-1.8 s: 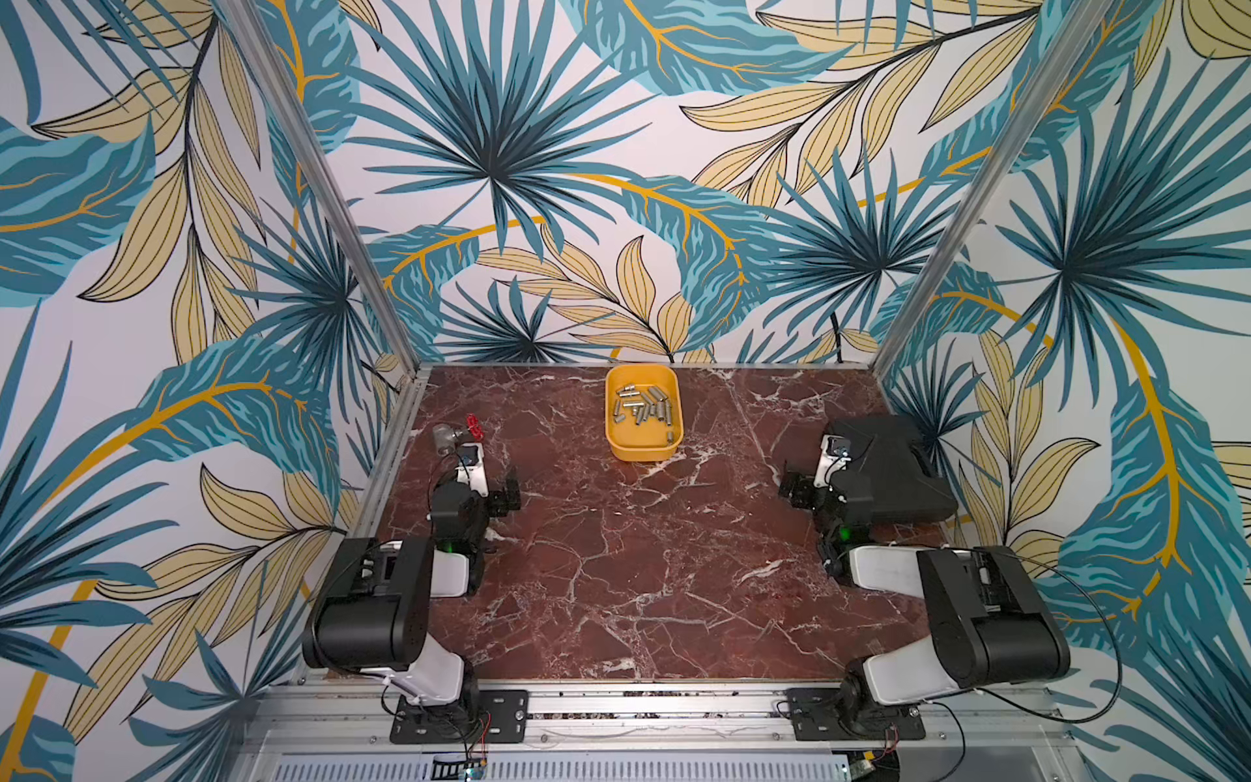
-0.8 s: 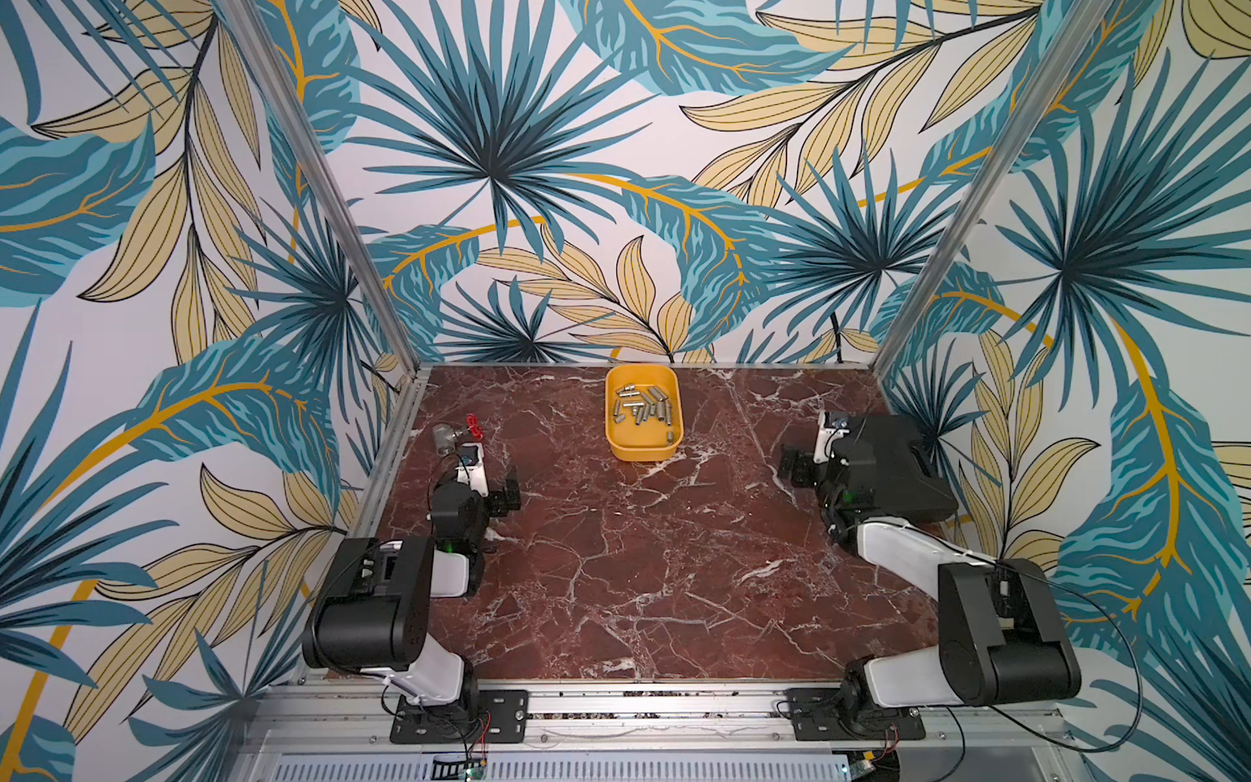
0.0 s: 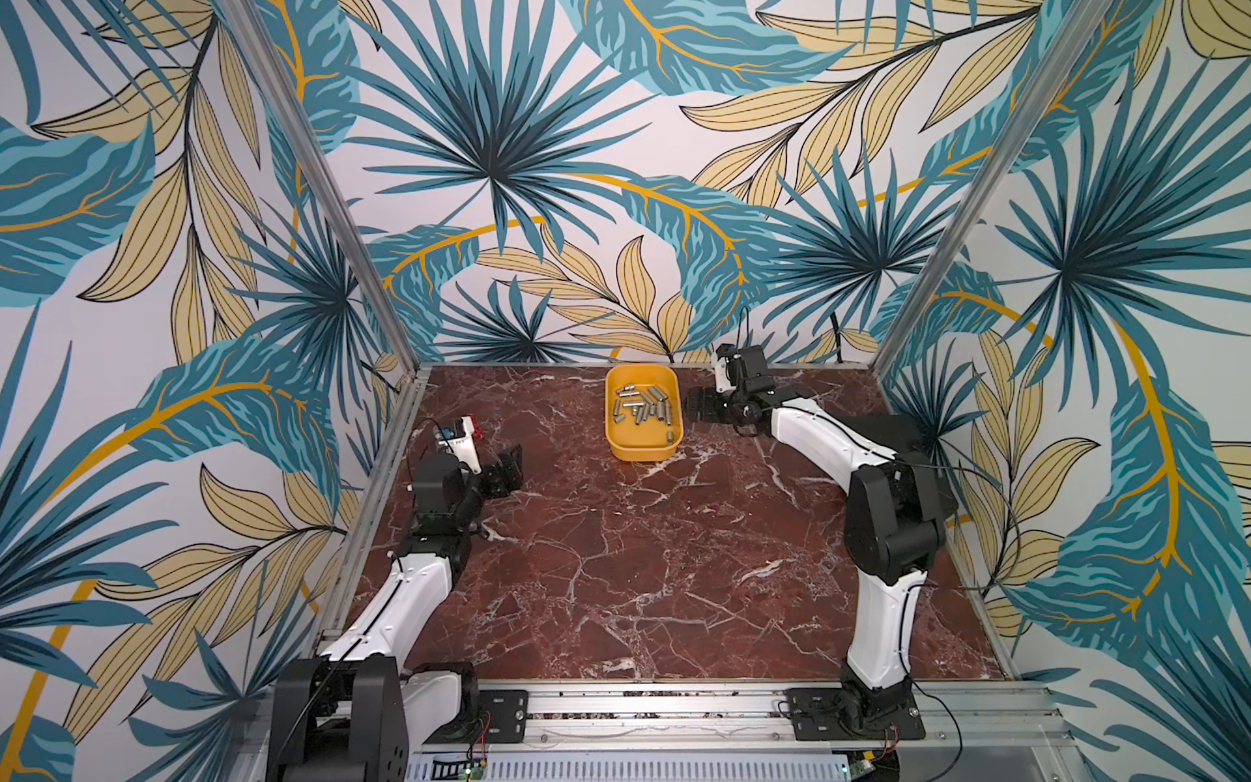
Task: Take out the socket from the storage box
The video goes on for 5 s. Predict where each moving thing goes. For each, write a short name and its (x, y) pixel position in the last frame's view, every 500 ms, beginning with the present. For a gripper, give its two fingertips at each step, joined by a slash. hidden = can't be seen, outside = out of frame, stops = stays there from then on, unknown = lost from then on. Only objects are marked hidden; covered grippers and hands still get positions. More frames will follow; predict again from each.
yellow storage box: (643, 411) (645, 412) (662, 434) (673, 477) (675, 488) stops
silver metal socket: (647, 411) (649, 412) (663, 433) (674, 480) (677, 493) (678, 495) (678, 495) (678, 494) (678, 492) (678, 491) hidden
silver metal socket: (667, 411) (668, 411) (684, 429) (696, 473) (699, 486) stops
silver metal socket: (647, 397) (649, 397) (663, 416) (673, 458) (675, 468) (676, 469) hidden hidden hidden hidden hidden
silver metal socket: (655, 397) (656, 397) (671, 416) (681, 458) (684, 467) (686, 467) hidden hidden hidden hidden hidden
robot's left gripper: (483, 455)/(522, 449) (539, 486)/(573, 480) (562, 508)/(597, 504) (567, 513)/(602, 508) (571, 511)/(607, 507) (577, 505)/(613, 500) (578, 508)/(615, 503) stops
robot's right gripper: (684, 406)/(720, 407) (679, 421)/(697, 422) (693, 448)/(698, 449) (710, 512)/(715, 512) (710, 494)/(732, 493) (690, 481)/(704, 479) (687, 486)/(697, 483) (684, 489)/(693, 487) (679, 489)/(687, 487) (676, 491)/(685, 490) (698, 431)/(707, 430)

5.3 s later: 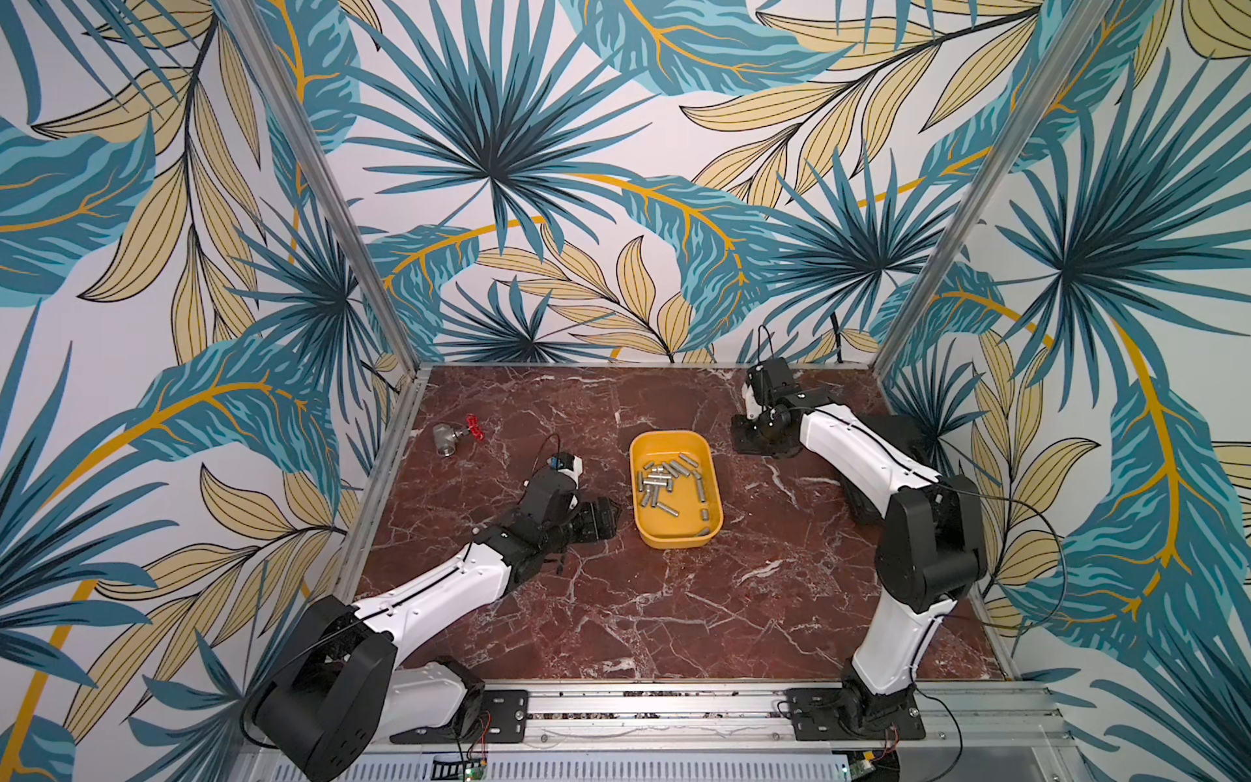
robot's left gripper: (583, 513)/(620, 509) (584, 513)/(622, 509) (584, 515)/(622, 511) (585, 515)/(623, 512) (590, 509)/(628, 507) (594, 500)/(633, 499) (604, 486)/(640, 486) (657, 466)/(676, 469) (668, 473)/(683, 476) (691, 487)/(707, 492) (692, 488)/(705, 492)
robot's right gripper: (735, 446)/(744, 447) (734, 474)/(743, 474) (733, 477)/(741, 478) (732, 478)/(740, 478) (730, 478)/(739, 479) (730, 480)/(739, 481) (725, 475)/(742, 476) (740, 448)/(760, 450) (747, 488)/(767, 490) stops

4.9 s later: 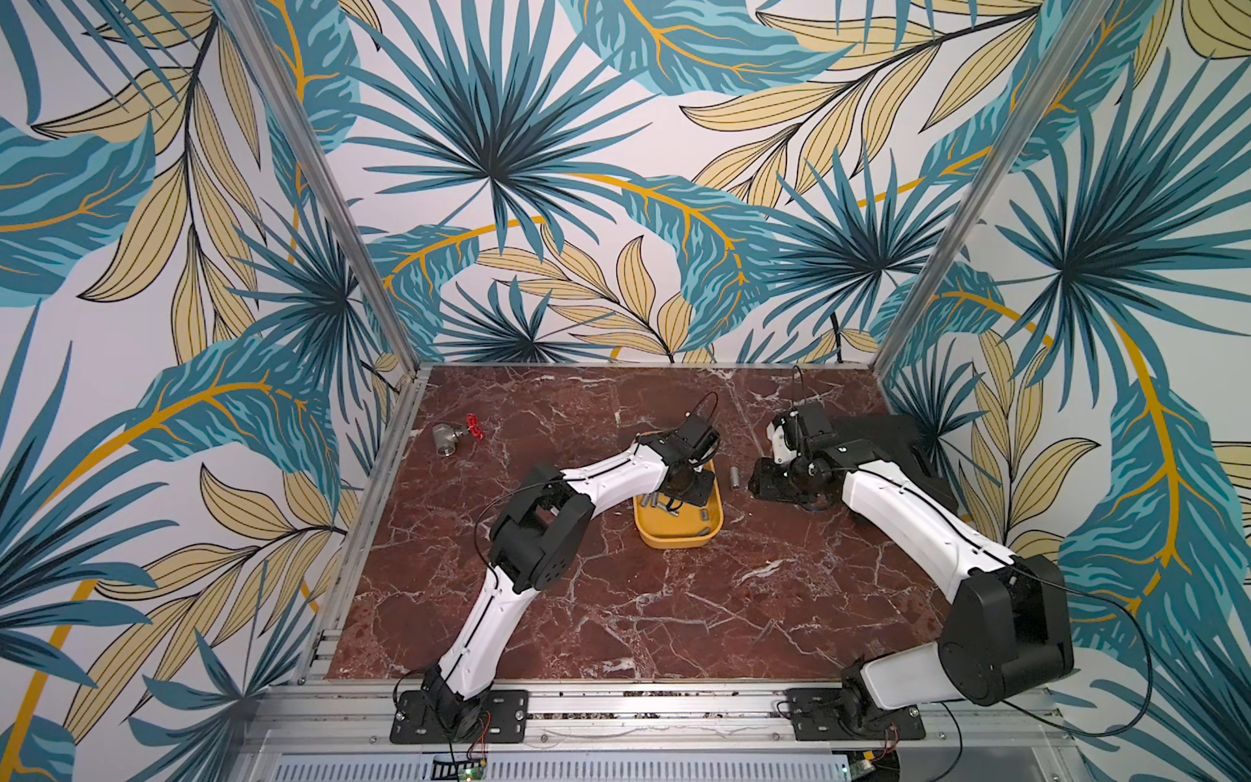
robot's left gripper: (691, 491)/(706, 496) (691, 484)/(703, 488) (689, 487)/(698, 490) (685, 488)/(691, 490) (633, 429)/(640, 431) (579, 471)/(586, 472) (578, 482)/(584, 482) (577, 484)/(583, 484) (573, 484)/(583, 484) (570, 475)/(586, 475) (562, 472)/(583, 470)
robot's right gripper: (749, 487)/(769, 489) (749, 488)/(769, 490) (749, 488)/(769, 491) (749, 488)/(769, 491) (751, 489)/(771, 491) (750, 491)/(770, 493) (751, 492)/(771, 495) (751, 493)/(771, 495) (751, 493)/(771, 495) (750, 485)/(770, 487) (714, 457)/(731, 458)

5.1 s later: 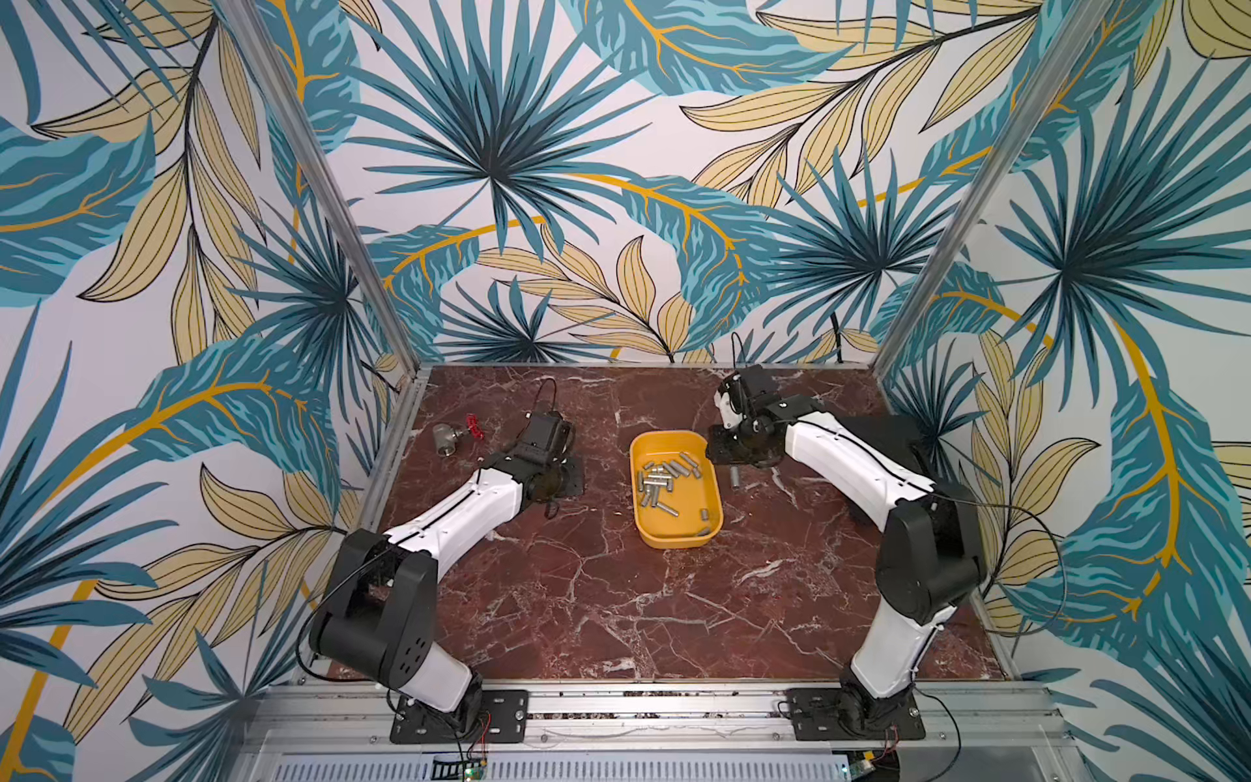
robot's left gripper: (561, 480)/(582, 478) (565, 495)/(588, 492) (569, 495)/(593, 492) (571, 498)/(595, 495) (575, 502)/(600, 499) stops
robot's right gripper: (706, 455)/(722, 455) (685, 459)/(699, 458) (681, 457)/(695, 456) (680, 461)/(694, 459) (677, 469)/(690, 467) (678, 472)/(688, 470) (680, 472)/(686, 471) (693, 445)/(700, 444) (744, 464)/(751, 465) (749, 476)/(756, 477) (750, 482)/(757, 483)

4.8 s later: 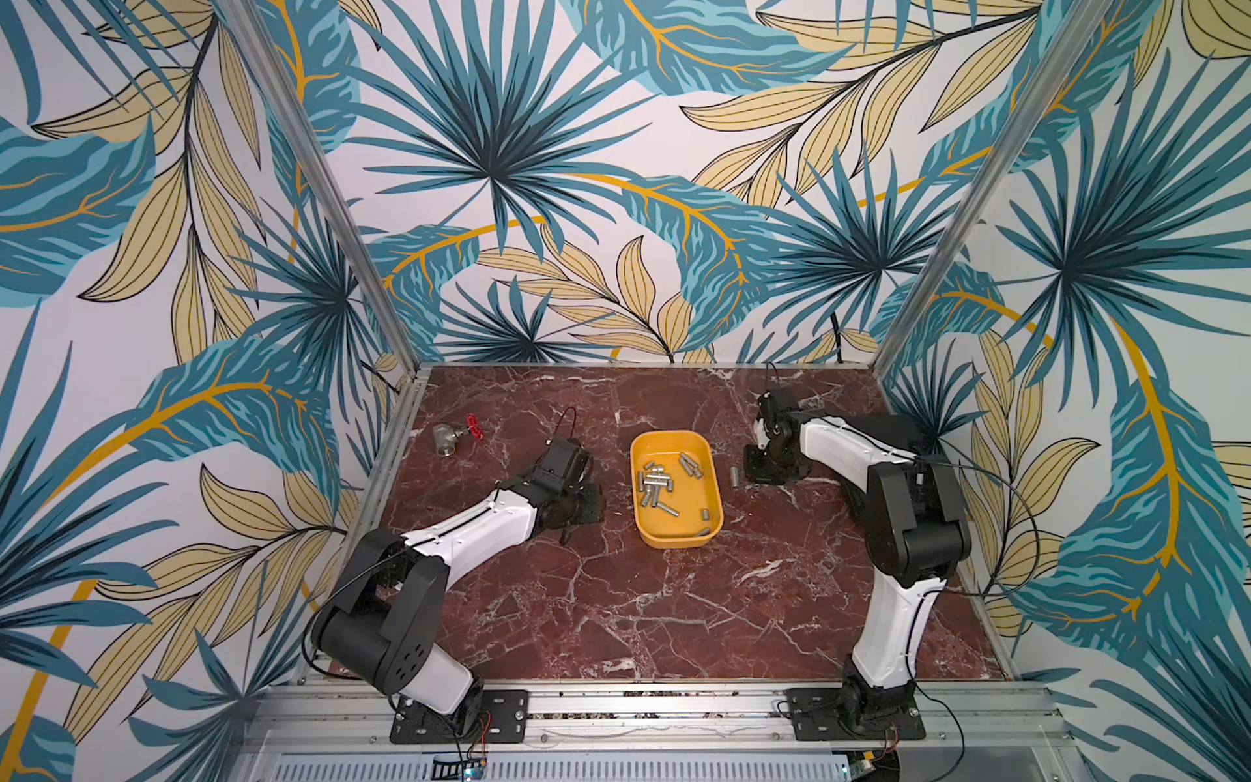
robot's left gripper: (580, 508)/(605, 506) (581, 509)/(605, 506) (582, 509)/(607, 507) (584, 502)/(610, 500) (614, 479)/(636, 480) (660, 470)/(680, 475) (679, 461)/(696, 466) (679, 465)/(696, 469) (680, 462)/(694, 465) (676, 463)/(684, 465) (672, 468)/(676, 469)
robot's right gripper: (751, 479)/(758, 479) (749, 481)/(756, 482) (748, 480)/(756, 481) (746, 479)/(757, 480) (757, 461)/(769, 462) (766, 492)/(778, 494) stops

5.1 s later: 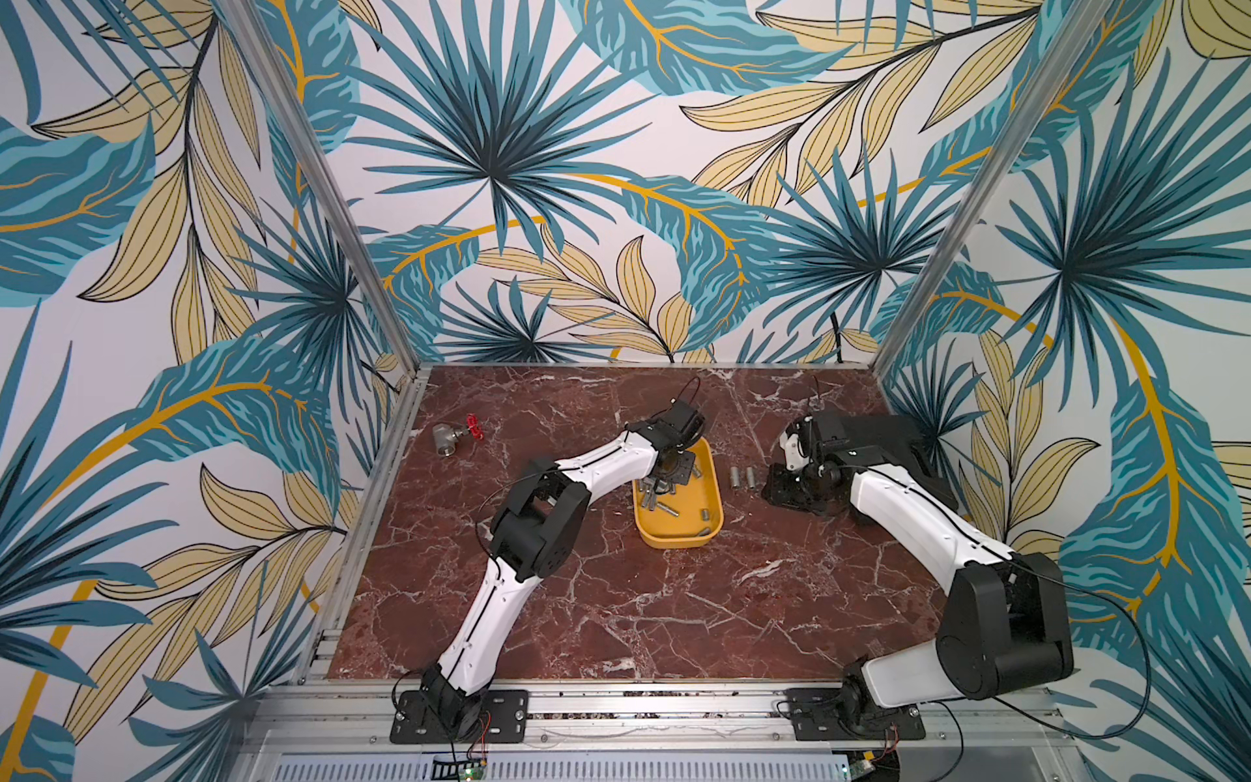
robot's left gripper: (671, 468)/(675, 469) (630, 430)/(635, 431) (562, 470)/(567, 470) (560, 481)/(564, 481) (557, 481)/(566, 480) (549, 467)/(565, 465) (565, 461)/(581, 457) (587, 478)/(600, 473) (585, 486)/(598, 481) stops
robot's right gripper: (762, 495)/(774, 497) (762, 495)/(774, 497) (761, 495)/(773, 498) (761, 496)/(773, 498) (761, 496)/(773, 498) (761, 499)/(773, 501) (754, 491)/(767, 493) (712, 477)/(725, 477) (691, 469)/(703, 468) stops

